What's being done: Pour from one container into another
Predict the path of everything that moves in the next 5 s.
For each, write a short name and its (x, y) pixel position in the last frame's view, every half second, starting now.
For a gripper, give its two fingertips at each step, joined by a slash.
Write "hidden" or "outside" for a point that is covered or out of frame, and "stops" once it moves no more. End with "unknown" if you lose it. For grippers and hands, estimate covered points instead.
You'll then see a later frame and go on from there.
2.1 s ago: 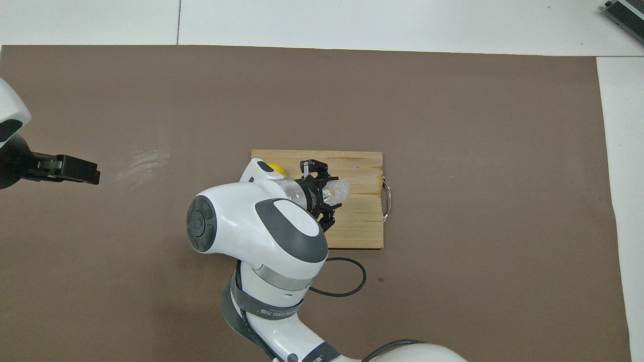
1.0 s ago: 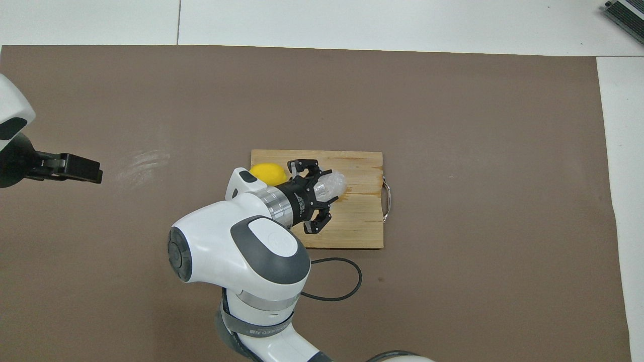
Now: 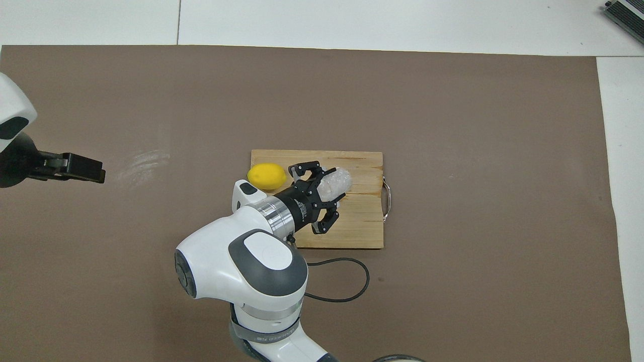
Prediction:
small clear plastic cup: (335, 183) (334, 184) (331, 188) (332, 189) (333, 188) (336, 186) (343, 181) (353, 177) (370, 173) (381, 171) hidden
robot's right gripper: (333, 170)/(341, 192) (332, 171)/(342, 193) (328, 174)/(339, 195) (329, 175)/(340, 196) (330, 175)/(340, 196) (332, 173)/(342, 194) (340, 167)/(349, 189) (350, 164)/(356, 187) (366, 159)/(366, 184) (390, 154)/(386, 179) (413, 146)/(408, 171)

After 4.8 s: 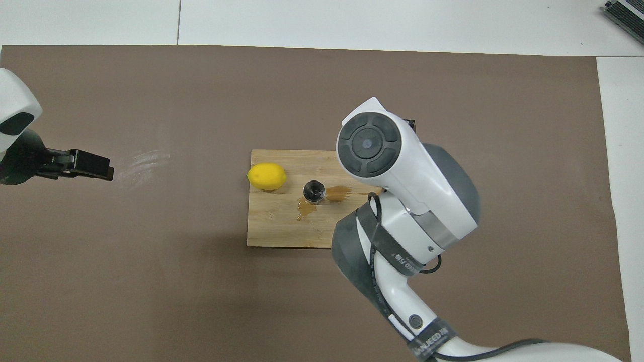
small clear plastic cup: hidden hidden (444, 155) (455, 162) (467, 177) (479, 189) (482, 196) stops
robot's right gripper: (408, 150)/(403, 175) (422, 144)/(417, 168) (440, 145)/(438, 167) (456, 153)/(456, 175) (469, 168)/(471, 189) (479, 179)/(481, 200) (482, 186)/(485, 206) (479, 186)/(482, 211) (483, 174)/(487, 211) (491, 164)/(489, 204) (522, 150)/(506, 192)

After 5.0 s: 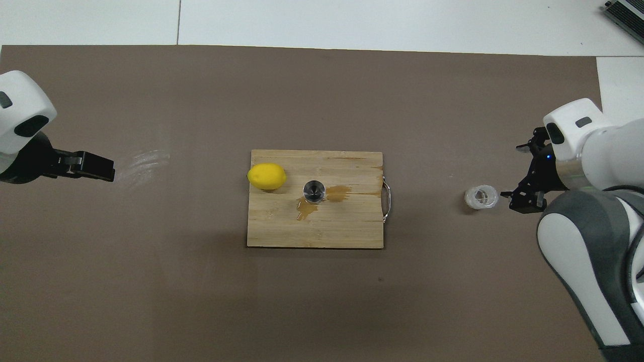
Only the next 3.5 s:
robot's right gripper: (520, 151)/(505, 193) (538, 138)/(513, 179) (548, 137)/(514, 173) (563, 138)/(516, 160) (579, 153)/(524, 152) (586, 170)/(530, 159) stops

